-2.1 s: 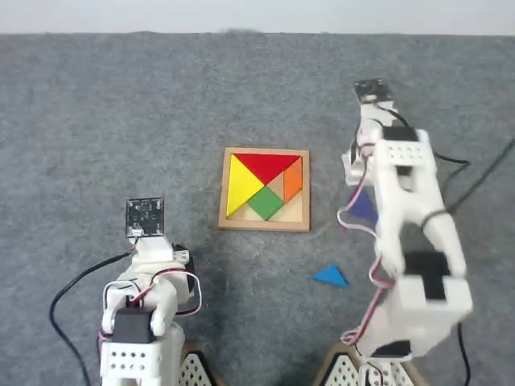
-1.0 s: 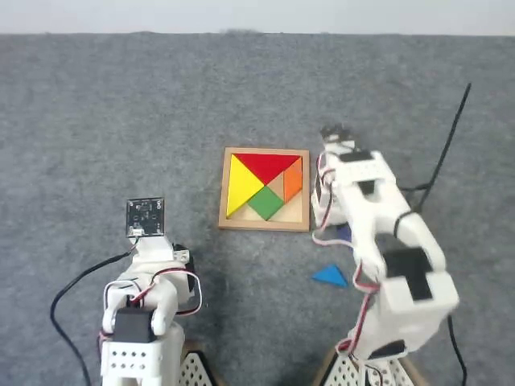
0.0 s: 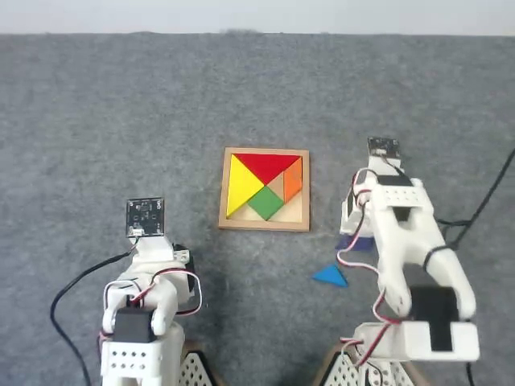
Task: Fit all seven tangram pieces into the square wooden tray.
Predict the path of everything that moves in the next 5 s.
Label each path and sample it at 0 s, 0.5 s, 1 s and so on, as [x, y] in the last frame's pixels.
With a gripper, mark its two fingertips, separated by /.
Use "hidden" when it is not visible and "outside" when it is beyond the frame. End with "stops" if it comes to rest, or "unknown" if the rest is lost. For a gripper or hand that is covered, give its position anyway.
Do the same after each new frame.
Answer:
purple triangle piece: [358, 239] [367, 236] [371, 233] [370, 228] [370, 228] [369, 228] hidden [288, 203] [286, 205] stops
right gripper: [359, 228]/[372, 229] [362, 224]/[378, 226] [362, 219]/[383, 226] [360, 217]/[383, 223] [360, 219]/[383, 222] [361, 221]/[380, 224] [340, 213]/[358, 213] [291, 201]/[309, 200] [278, 199]/[295, 203] [276, 199]/[294, 205] [275, 202]/[294, 201]

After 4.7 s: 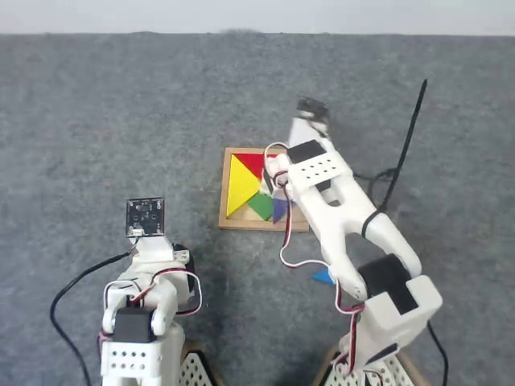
right gripper: [276, 199]/[295, 204] [274, 205]/[293, 199] [274, 203]/[297, 195] [284, 206]/[307, 199] [295, 209]/[316, 203] [306, 221]/[327, 214] [320, 244]/[341, 236] [332, 260]/[352, 250] [330, 274]/[348, 259] stops

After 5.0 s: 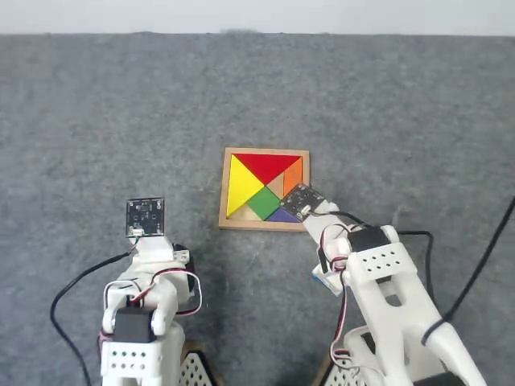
blue triangle piece: [331, 276] [331, 276] [330, 274] [330, 270] [325, 252] [298, 226] [254, 214] hidden hidden [245, 212] [245, 212]
right gripper: [330, 278]/[345, 261] [329, 284]/[339, 264] [329, 282]/[337, 265] [328, 277]/[335, 262] [322, 259]/[330, 244] [295, 233]/[301, 219] [252, 220]/[256, 206] [244, 221]/[247, 205] [246, 217]/[251, 200] [250, 204]/[258, 187] [269, 212]/[281, 197]

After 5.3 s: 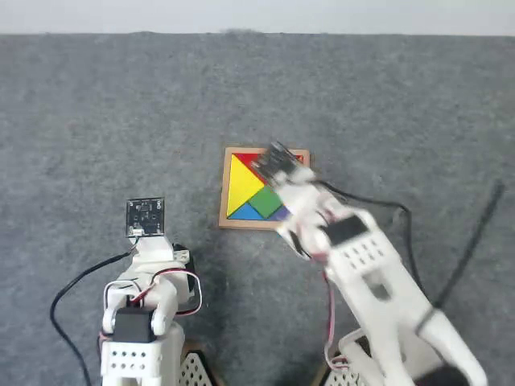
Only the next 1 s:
right gripper: [299, 239]/[312, 226] [348, 261]/[360, 255] [374, 261]/[382, 259]

